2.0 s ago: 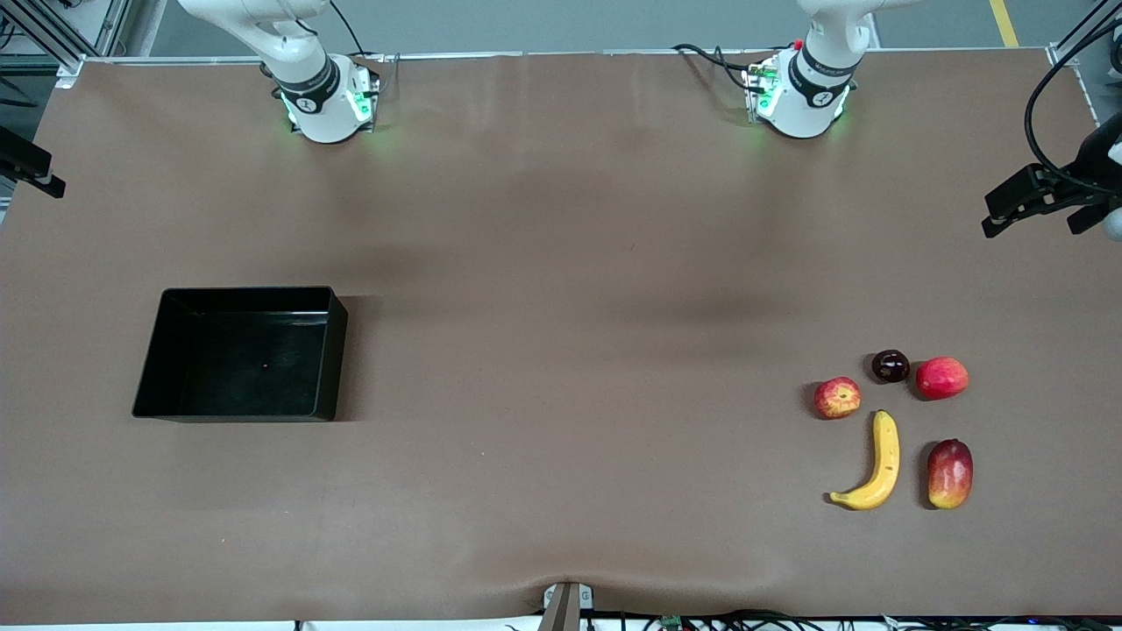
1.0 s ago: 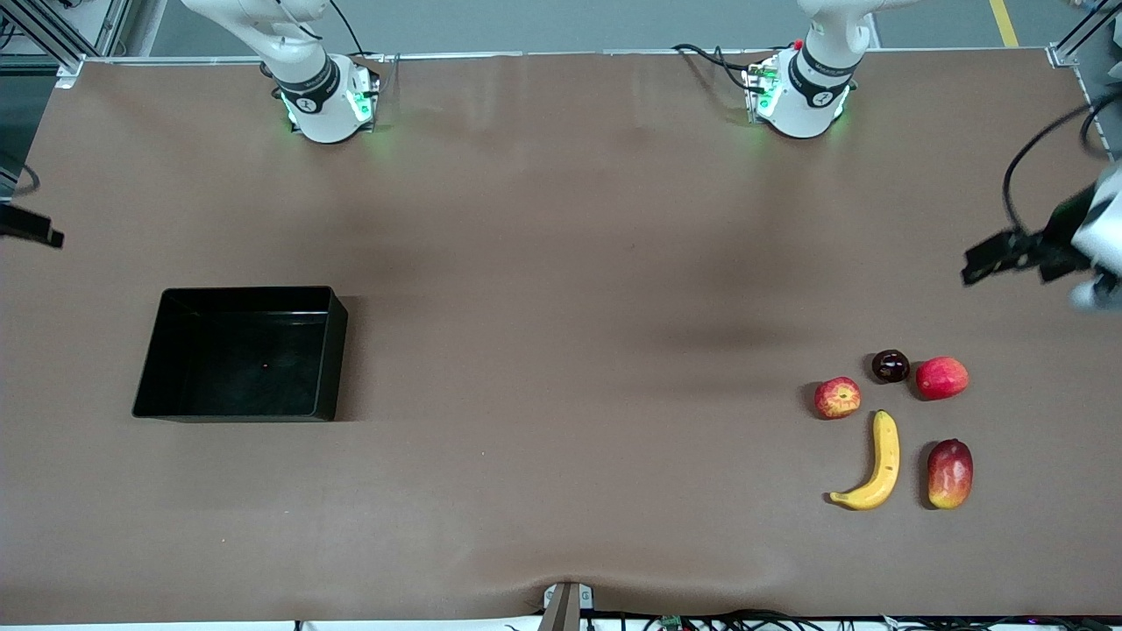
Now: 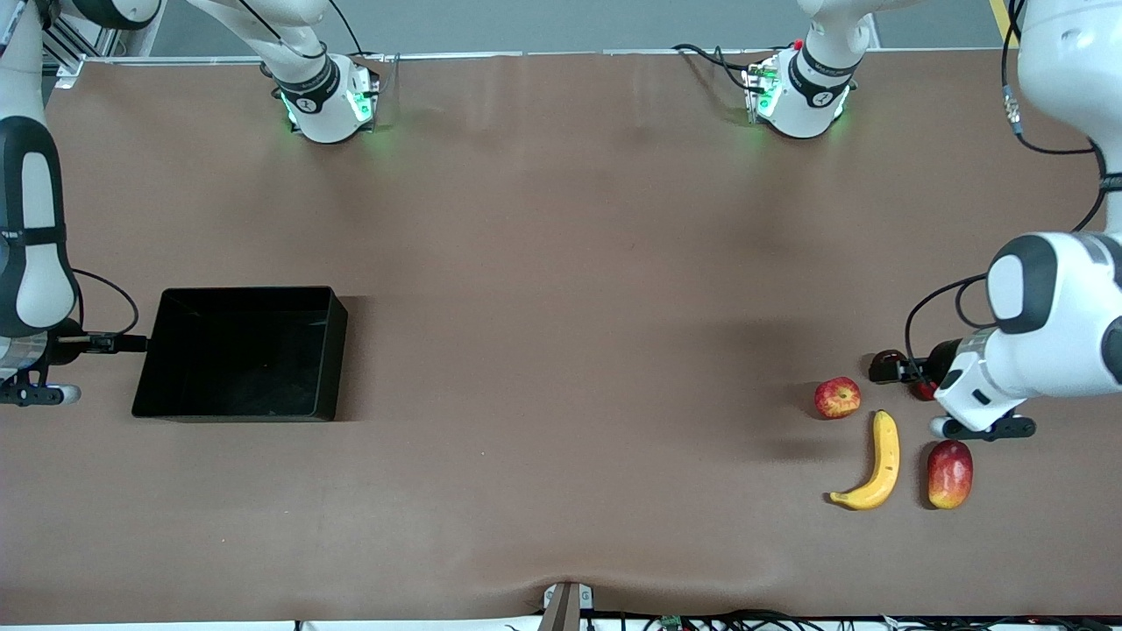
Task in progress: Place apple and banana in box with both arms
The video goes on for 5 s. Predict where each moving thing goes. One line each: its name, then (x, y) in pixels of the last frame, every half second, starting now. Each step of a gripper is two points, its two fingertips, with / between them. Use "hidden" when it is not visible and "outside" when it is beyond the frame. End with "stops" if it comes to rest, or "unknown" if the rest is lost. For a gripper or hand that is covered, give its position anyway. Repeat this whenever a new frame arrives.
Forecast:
black box: (242, 354) (243, 354) (249, 352) (275, 348) (351, 353) (442, 354) (533, 355) (569, 357) stops
robot's left gripper: (873, 375)/(924, 373) (860, 389)/(908, 386) (837, 396)/(883, 393) (831, 401)/(876, 397) (819, 400)/(863, 396) (823, 401)/(854, 398) (827, 408)/(859, 405) (815, 406)/(850, 406) (726, 370)/(763, 373) (626, 337)/(663, 338) (602, 335)/(636, 337)
robot's right gripper: (101, 344)/(147, 345) (139, 344)/(167, 343) (167, 345)/(170, 345) (178, 339)/(181, 339) (266, 342)/(269, 342) (379, 338)/(382, 338) (463, 343)/(465, 343) (488, 342)/(502, 343) (439, 349)/(487, 350) (321, 353)/(375, 358) (186, 343)/(241, 354)

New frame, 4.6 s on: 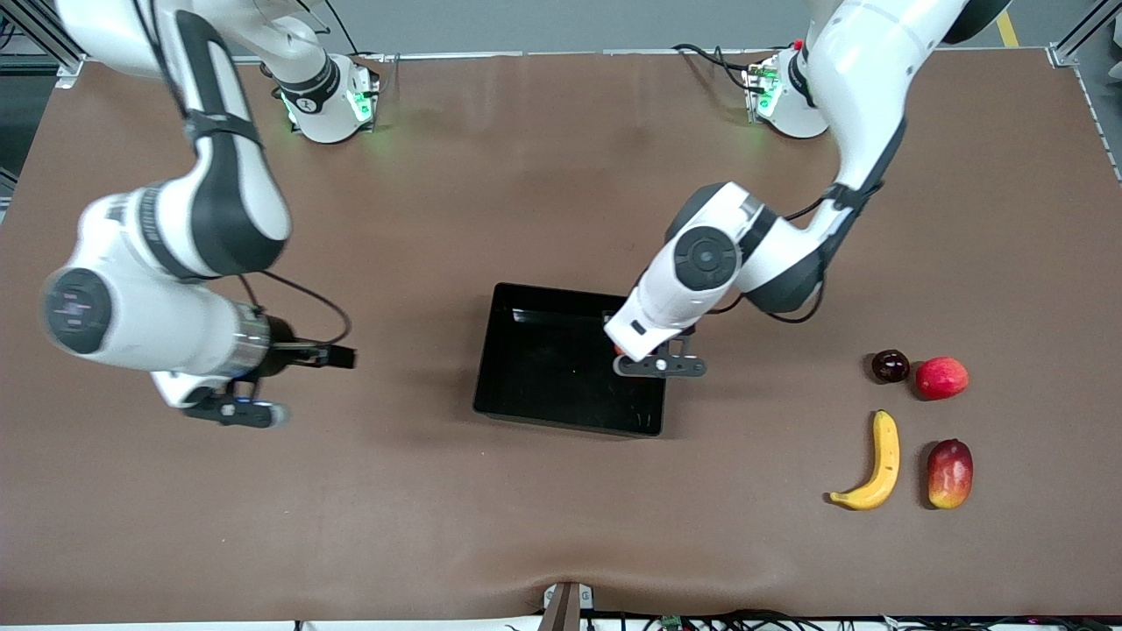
yellow banana: (877, 466) (877, 466) (877, 466) (877, 466) (877, 466) (877, 466) (877, 466) (877, 466) (877, 467) (869, 469) (826, 460)
robot's left gripper: (616, 337)/(652, 338) (602, 335)/(636, 337) (590, 333)/(623, 335) (597, 352)/(644, 356) (629, 375)/(683, 375) (765, 417)/(823, 417) (836, 441)/(893, 444) (864, 455)/(915, 463) (865, 456)/(903, 461) (870, 465)/(888, 467) (827, 455)/(846, 456)
robot's right gripper: (299, 355)/(352, 362) (155, 331)/(211, 340) (43, 272)/(109, 274) outside/(59, 195) (7, 188)/(79, 188) outside/(50, 191) stops

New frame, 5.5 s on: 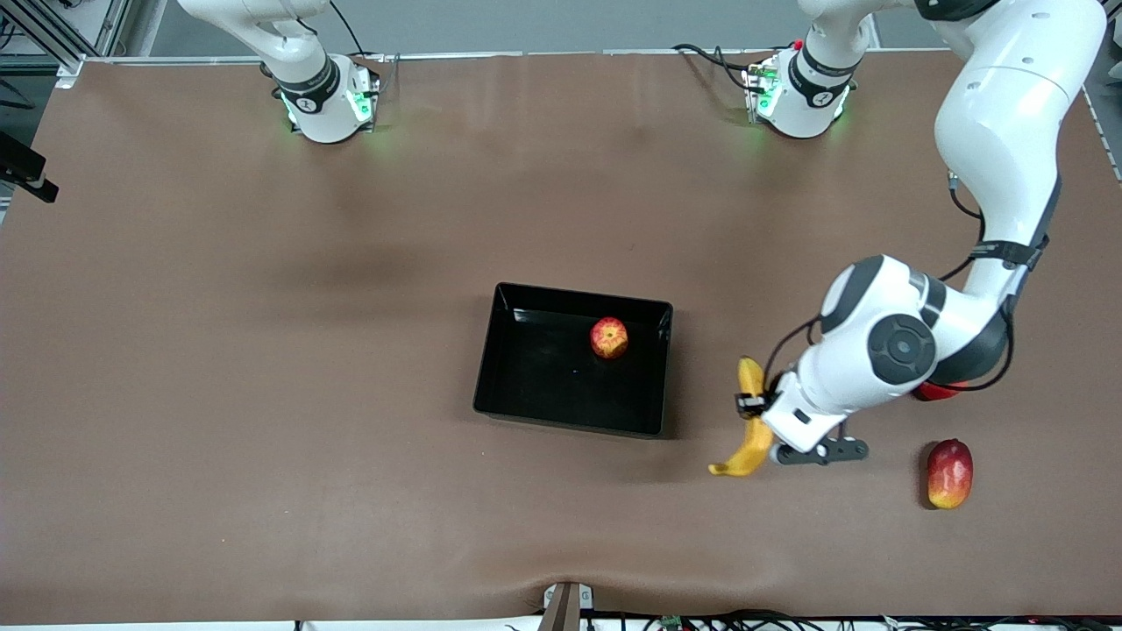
yellow banana: (750, 422) (672, 385) (595, 353) (561, 347) (549, 352) stops
robot's left gripper: (747, 414)/(766, 413) (671, 376)/(690, 373) (591, 336)/(610, 334) (552, 333)/(569, 331) (547, 342)/(564, 340) (541, 349)/(568, 345) (567, 386)/(617, 373) (711, 381)/(771, 366) (852, 364)/(921, 348) (962, 308)/(1042, 299) (957, 291)/(1040, 284)

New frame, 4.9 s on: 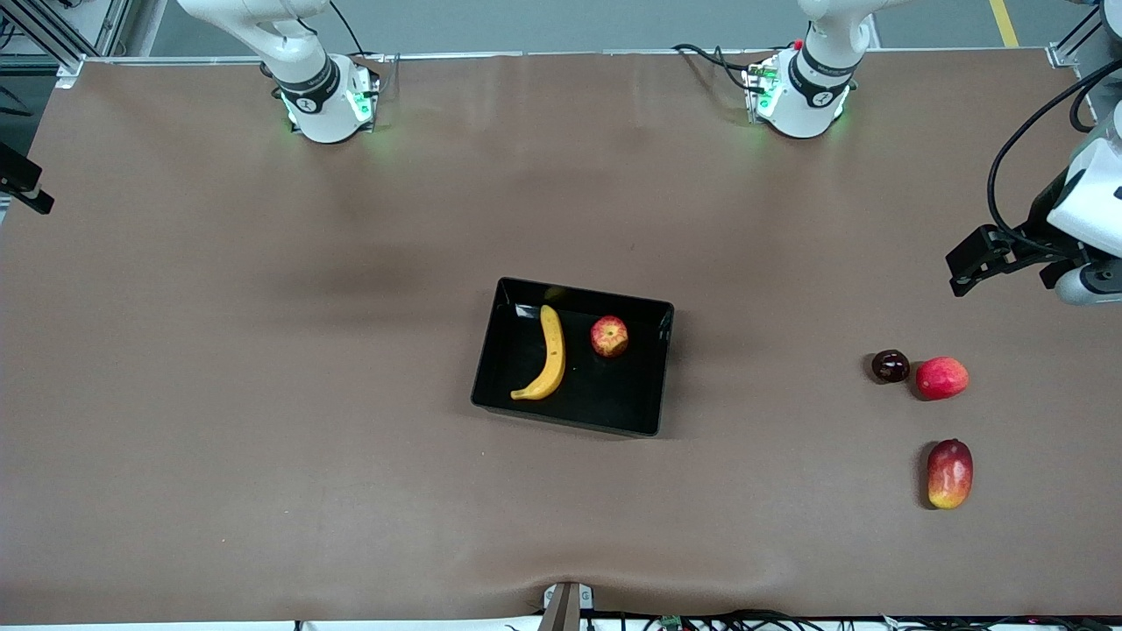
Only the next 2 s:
robot's left gripper: (957, 291)/(1039, 284) (955, 276)/(1037, 272) (950, 248)/(1029, 244) (937, 248)/(1014, 246) (923, 248)/(1000, 244)

